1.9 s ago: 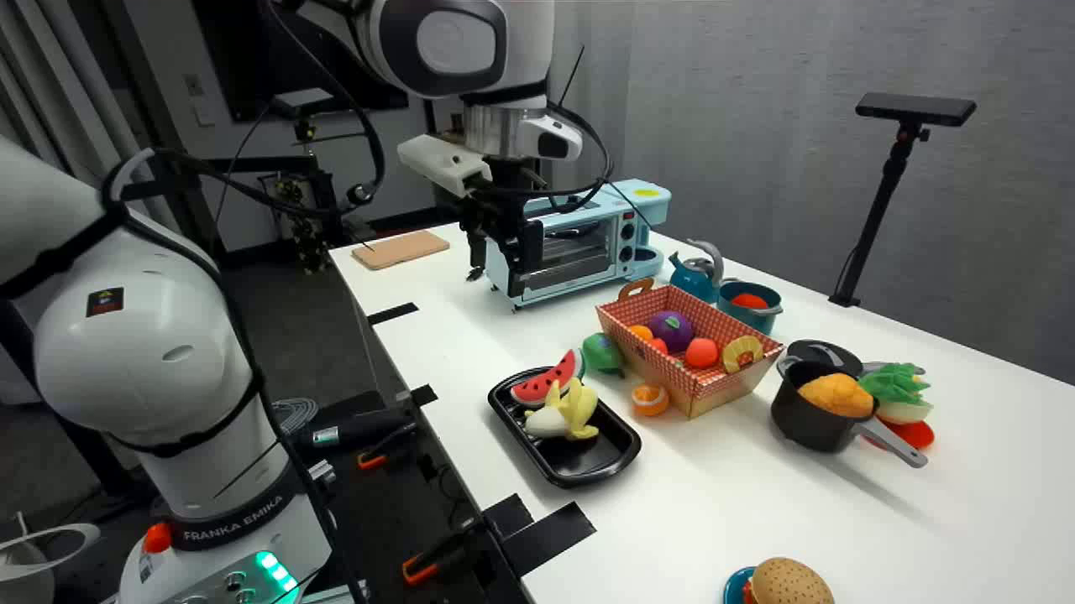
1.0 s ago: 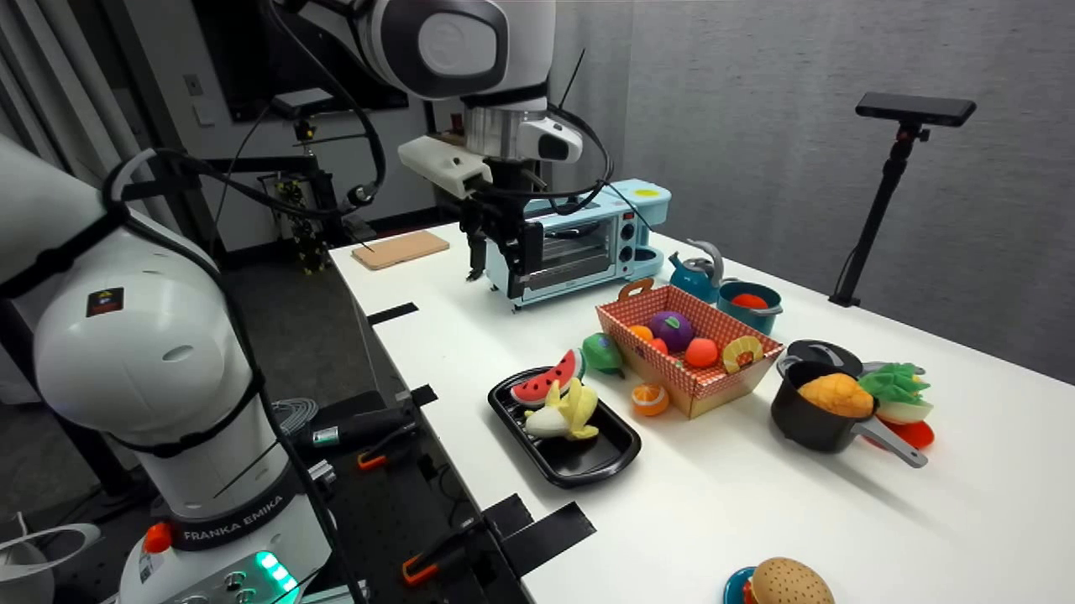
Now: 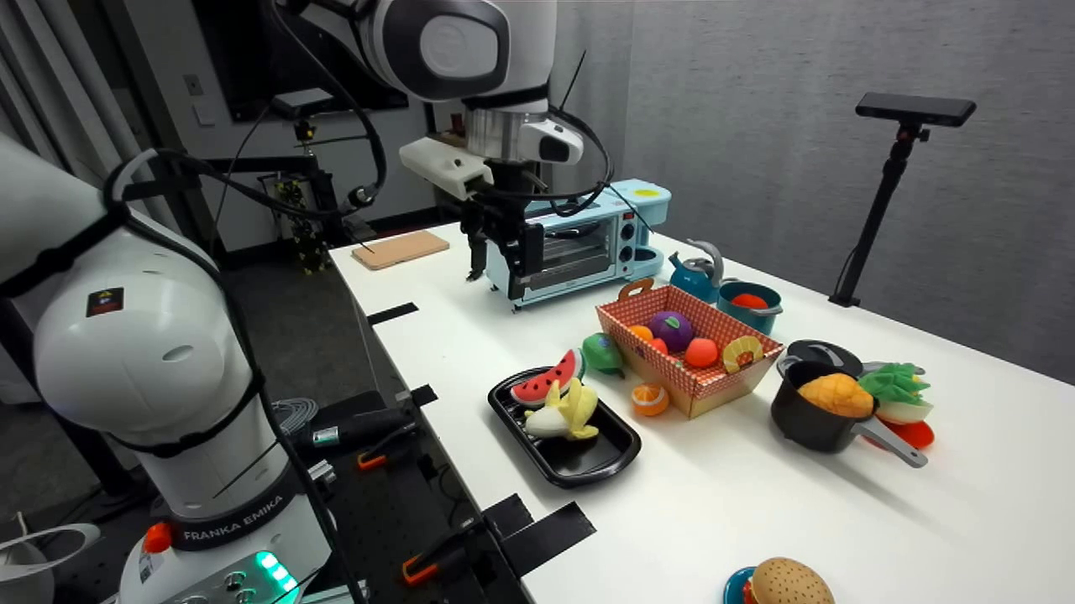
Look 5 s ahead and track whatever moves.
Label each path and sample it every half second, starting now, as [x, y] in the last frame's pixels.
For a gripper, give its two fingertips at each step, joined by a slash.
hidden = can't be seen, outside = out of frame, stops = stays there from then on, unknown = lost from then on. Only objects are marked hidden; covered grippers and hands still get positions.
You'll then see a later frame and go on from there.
gripper: [516, 296]/[481, 269] [543, 299]/[508, 272] [608, 312]/[574, 279] [677, 306]/[640, 272] [731, 302]/[690, 270] [766, 319]/[724, 286] [751, 319]/[711, 288] [780, 311]/[738, 282] [826, 320]/[781, 286] [851, 338]/[807, 301] [868, 356]/[823, 317]

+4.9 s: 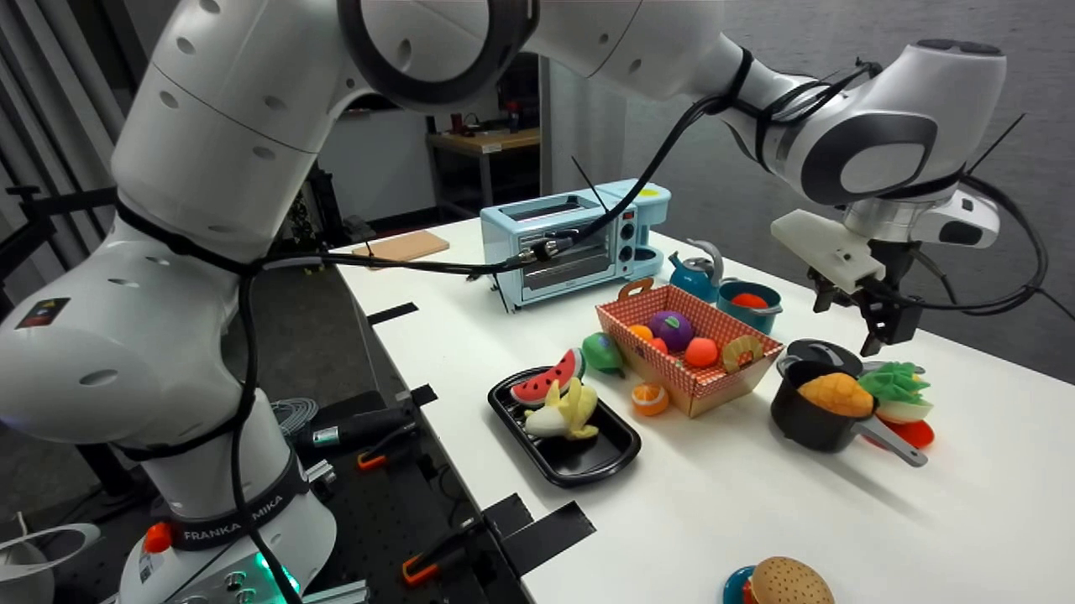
plush toy pineapple: [858, 391] [858, 391] [858, 391] [858, 391] [857, 391] [857, 391] [855, 391] [849, 385] [842, 376] [835, 367] [823, 327]
gripper: [867, 355]/[822, 315] [868, 362]/[825, 322] [880, 373]/[838, 329] [893, 391]/[852, 343] [878, 403]/[840, 355] [875, 409]/[837, 361] [866, 412]/[830, 364] [852, 409]/[829, 377] [839, 400]/[832, 390] [841, 386]/[836, 379] [836, 328]/[831, 322]

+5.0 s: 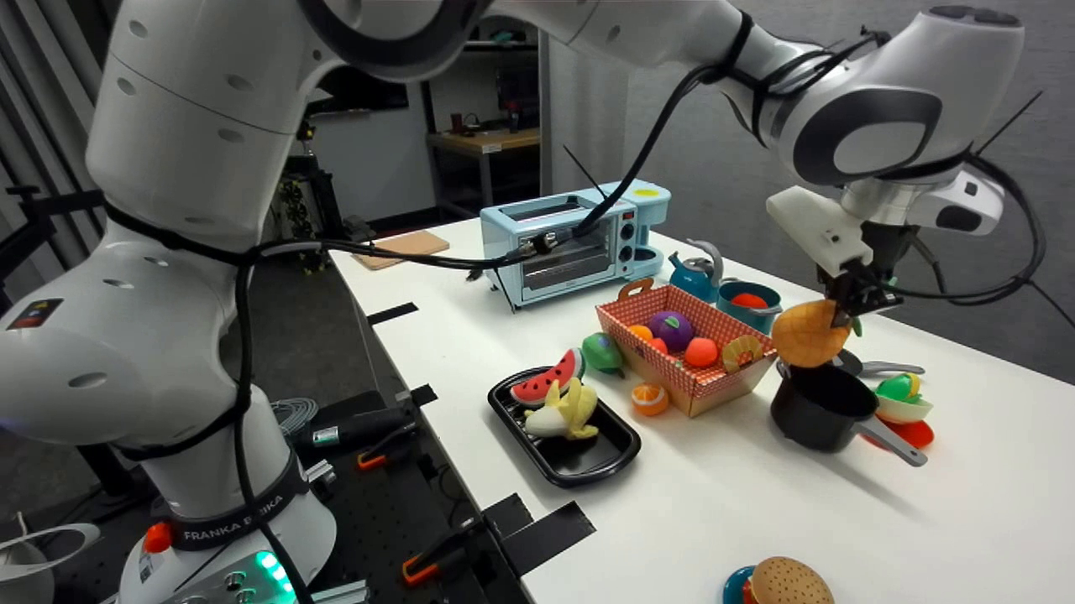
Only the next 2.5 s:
plush toy pineapple: [823, 327] [780, 282] [714, 260] [682, 252] [680, 286] [701, 336]
gripper: [836, 328]/[831, 322] [794, 279]/[789, 274] [728, 255]/[722, 251] [685, 247]/[680, 244] [698, 256]/[676, 241] [715, 263]/[678, 236]

